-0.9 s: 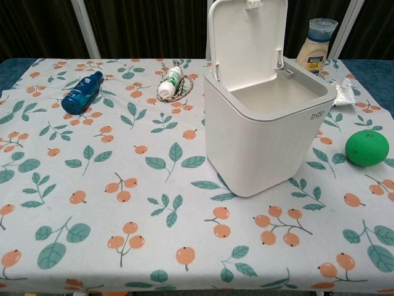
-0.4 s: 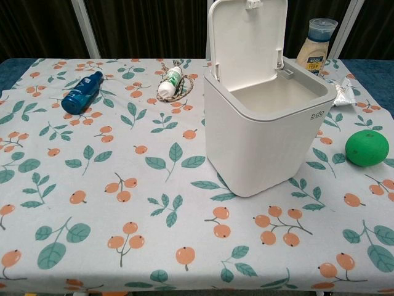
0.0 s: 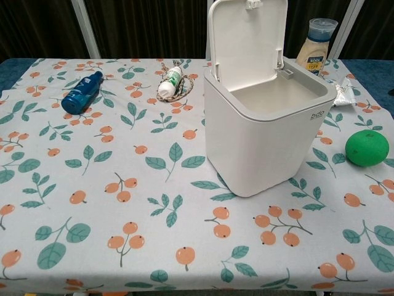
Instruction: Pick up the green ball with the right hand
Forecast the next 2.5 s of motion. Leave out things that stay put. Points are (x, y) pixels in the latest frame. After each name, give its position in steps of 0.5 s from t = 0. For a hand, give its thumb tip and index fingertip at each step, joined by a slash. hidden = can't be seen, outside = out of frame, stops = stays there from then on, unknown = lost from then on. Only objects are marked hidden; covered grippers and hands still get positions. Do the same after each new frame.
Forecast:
green ball: (367, 148) (367, 148) (364, 144) (386, 51) (326, 32) hidden
right robot hand: outside (374, 166)/(340, 116) (368, 163)/(342, 134) outside (315, 66)/(273, 21) (314, 92)/(261, 10)

